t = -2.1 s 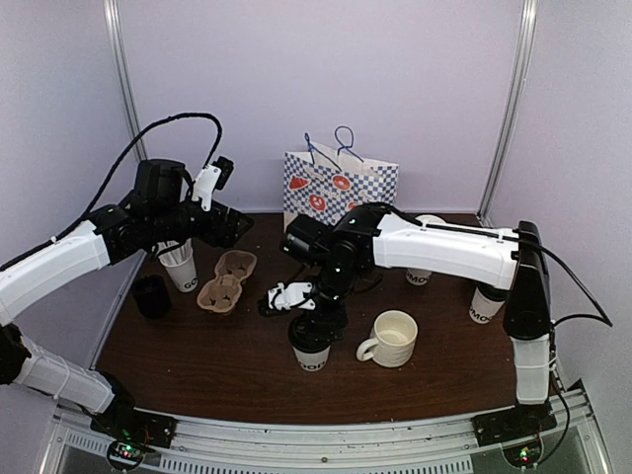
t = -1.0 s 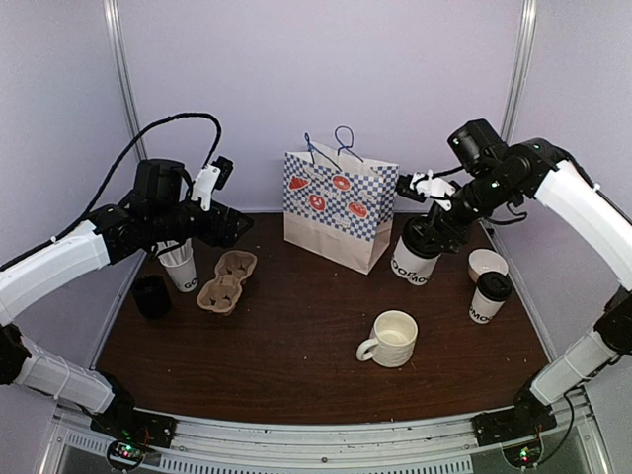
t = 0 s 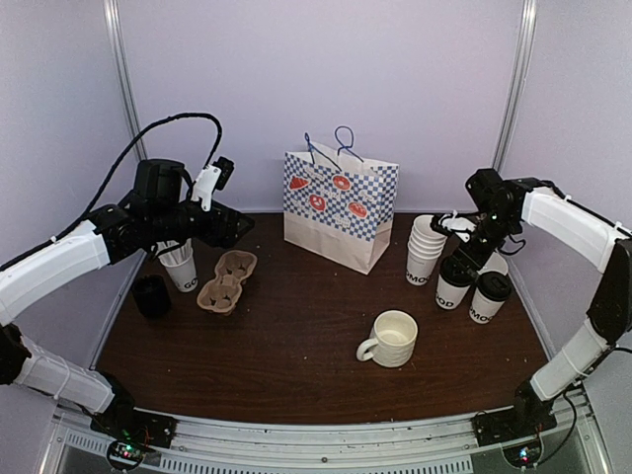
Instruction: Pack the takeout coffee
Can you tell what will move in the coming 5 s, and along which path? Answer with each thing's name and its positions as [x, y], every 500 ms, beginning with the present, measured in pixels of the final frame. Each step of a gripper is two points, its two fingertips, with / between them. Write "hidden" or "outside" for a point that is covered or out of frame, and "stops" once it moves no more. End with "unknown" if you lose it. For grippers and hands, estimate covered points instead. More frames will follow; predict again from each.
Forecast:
blue checkered paper bag: [339, 207] [339, 207] [339, 207] [339, 207] [339, 207] [339, 207] [340, 210] [345, 218] [322, 255] [307, 279] [295, 295]
robot's left gripper: [228, 211]/[253, 223] [228, 212]/[253, 223] [230, 213]/[255, 225] [245, 225]/[265, 235] [235, 235]/[253, 243] [242, 246]/[258, 253] [237, 249]/[253, 255] [232, 246]/[248, 252] [215, 235]/[233, 241] [200, 211]/[219, 218] [197, 207]/[218, 219]
robot's right gripper: [451, 276]/[465, 258] [450, 281]/[465, 264] [450, 281]/[471, 260] [445, 200]/[464, 186] [368, 187]/[383, 171] [352, 183]/[368, 164] [344, 190]/[353, 179] [333, 191]/[333, 191] [330, 220]/[330, 220] [352, 252]/[352, 252] [356, 275]/[352, 262]

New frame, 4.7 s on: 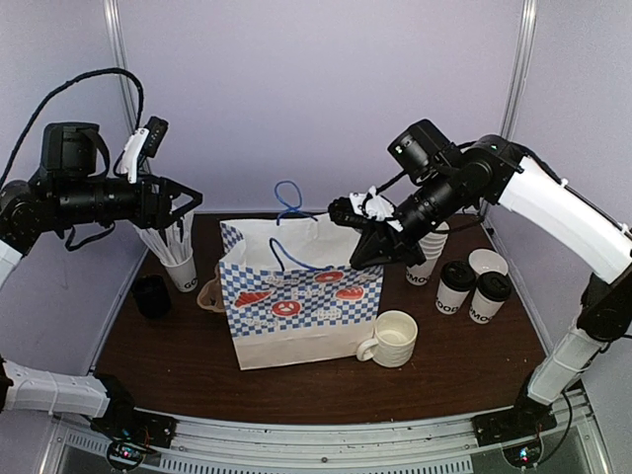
blue checkered paper bag: [300, 290] [290, 299] [290, 299] [290, 299] [294, 291] [302, 275] [304, 270] [314, 259] [336, 244] stops
robot's left gripper: [181, 191]/[202, 199] [220, 227]/[238, 240] [247, 234]/[260, 245] [272, 230]/[279, 238] [296, 224]/[296, 225] [313, 209]/[314, 209] [318, 206]/[318, 206] [310, 197]/[315, 209] [211, 199]/[231, 214] [220, 259]/[239, 267] [212, 272]/[233, 279]
robot's right gripper: [354, 268]/[352, 264] [361, 268]/[356, 252] [398, 241]/[399, 226] [380, 227]/[384, 214] [366, 211]/[372, 198] [331, 226]/[336, 207] [329, 224]/[331, 212] [327, 222]/[327, 222] [349, 193]/[349, 193] [355, 191]/[355, 191] [359, 194]/[359, 194]

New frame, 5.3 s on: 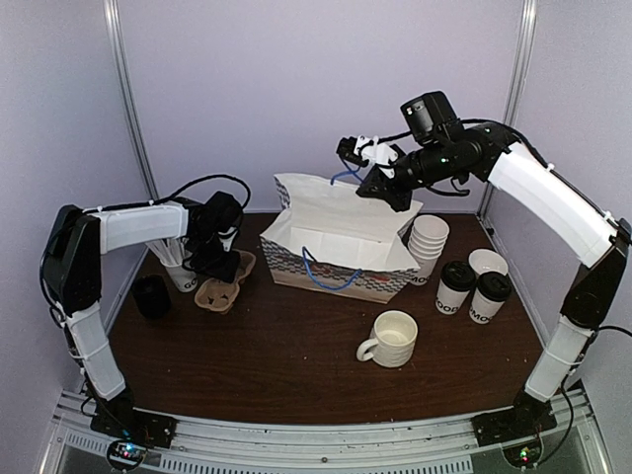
blue checkered paper bag: [340, 239] [338, 241] [337, 241] [335, 242] [331, 246] [316, 258] [296, 275] [288, 288] [280, 302] [276, 308] [273, 311]
brown cardboard cup carrier: [225, 280] [225, 280] [226, 280] [222, 256] [212, 211] [230, 158] [298, 186] [298, 219] [286, 269] [278, 279] [272, 277]
robot's left gripper: [214, 275]/[232, 280] [216, 275]/[234, 280] [220, 279]/[233, 283] [219, 269]/[230, 272] [204, 217]/[215, 218] [219, 155]/[222, 159] [291, 187]/[290, 195] [291, 218]/[290, 228] [281, 268]/[280, 280] [268, 289]/[268, 300] [265, 279]/[266, 290]
robot's right gripper: [359, 193]/[359, 193] [358, 195]/[358, 195] [357, 196]/[357, 196] [356, 197]/[356, 197] [353, 199]/[353, 199] [338, 209]/[338, 209] [317, 225]/[317, 225] [303, 230]/[303, 230] [296, 242]/[297, 237] [300, 242]/[302, 227] [321, 241]/[325, 220]

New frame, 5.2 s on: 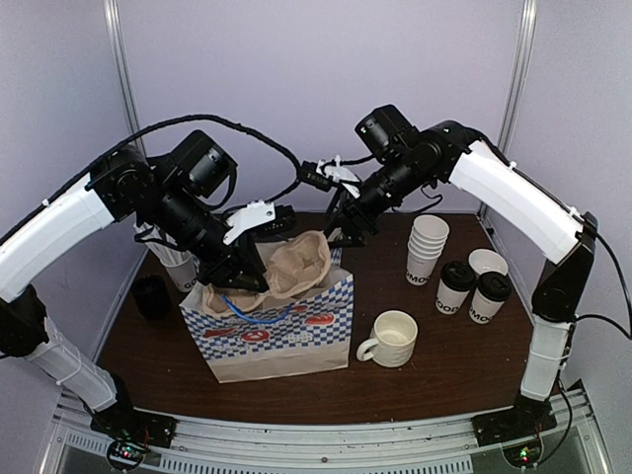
brown cardboard cup carrier: [269, 276] [265, 274] [266, 275] [271, 283] [276, 300] hidden hidden hidden hidden hidden hidden
robot's left gripper: [264, 278]/[265, 289] [258, 273]/[260, 284] [263, 278]/[265, 288] [268, 287]/[270, 296] [278, 306]/[281, 314] [283, 332]/[285, 340] [280, 333]/[286, 351] [275, 283]/[283, 312] [253, 215]/[260, 249] [220, 198]/[245, 239] [216, 192]/[243, 230]
robot's right gripper: [319, 247]/[324, 224] [318, 252]/[328, 226] [332, 244]/[342, 214] [339, 246]/[348, 216] [363, 229]/[372, 197] [382, 221]/[392, 189] [382, 221]/[392, 189] [407, 223]/[419, 197] [458, 234]/[472, 219] [458, 266]/[474, 247] [456, 276]/[470, 257]

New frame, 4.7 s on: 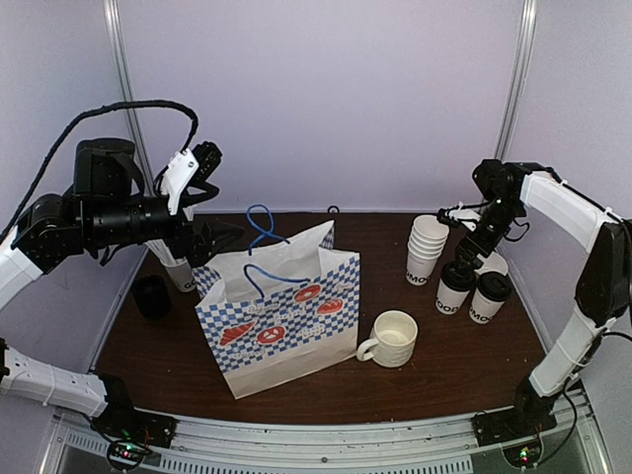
white paper coffee cup with black lid: [455, 287] [455, 287] [455, 287] [455, 289] [455, 281] [455, 254] [426, 224] [373, 208] [331, 231] [317, 280] [321, 317]
blue checkered paper bag: [279, 309] [279, 309] [279, 309] [279, 309] [279, 309] [279, 309] [280, 308] [279, 297] [280, 285] [287, 285] [301, 309]
brown cardboard cup carrier: hidden hidden hidden hidden hidden hidden hidden hidden [280, 306] [282, 308] [287, 318]
robot's left gripper: [216, 192]/[242, 231] [218, 193]/[245, 232] [223, 196]/[250, 235] [223, 197]/[250, 235] [209, 185]/[240, 219] [243, 223]/[263, 246] [256, 255]/[263, 264] [260, 235]/[261, 236] [261, 232]/[262, 232] [269, 230]/[270, 232] [277, 223]/[288, 251]
robot's right gripper: [458, 270]/[473, 251] [455, 279]/[470, 260] [453, 281]/[465, 264] [454, 284]/[465, 267] [457, 271]/[468, 255] [469, 247]/[480, 228] [449, 230]/[455, 207] [398, 192]/[400, 166] [348, 242]/[345, 205] [333, 297]/[325, 256] [336, 329]/[322, 288]

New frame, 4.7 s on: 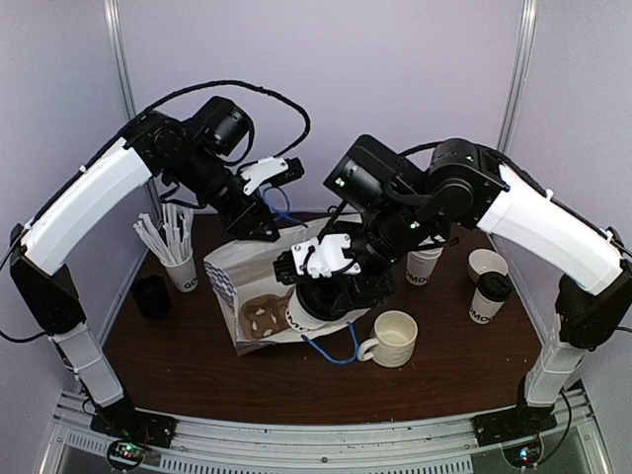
white paper coffee cup with black lid: [317, 301] [323, 328] hidden hidden hidden hidden hidden hidden hidden hidden hidden
blue checkered paper bag: [291, 288] [307, 323] [299, 307] [300, 311] [306, 316] [295, 303] [297, 306] [300, 312] [296, 305] [294, 299] [293, 293]
brown cardboard cup carrier: [283, 310] [290, 324] [289, 316] [289, 317] [290, 319] [288, 316] [289, 317] [289, 319] [288, 317] [287, 314] [284, 311]
robot's left gripper: [269, 224]/[276, 239] [281, 225]/[291, 258] [262, 207]/[275, 241] [243, 193]/[264, 217] [252, 201]/[272, 224] [262, 214]/[281, 236] [265, 213]/[282, 236] [268, 212]/[286, 234] [272, 215]/[289, 236] stops
robot's right gripper: [333, 310]/[322, 268] [345, 339]/[329, 298] [337, 316]/[324, 277] [332, 323]/[321, 284] [334, 330]/[324, 295] [328, 314]/[320, 279] [330, 321]/[322, 286] [335, 325]/[326, 291] [329, 316]/[322, 282] [326, 314]/[320, 280] [322, 312]/[316, 279]

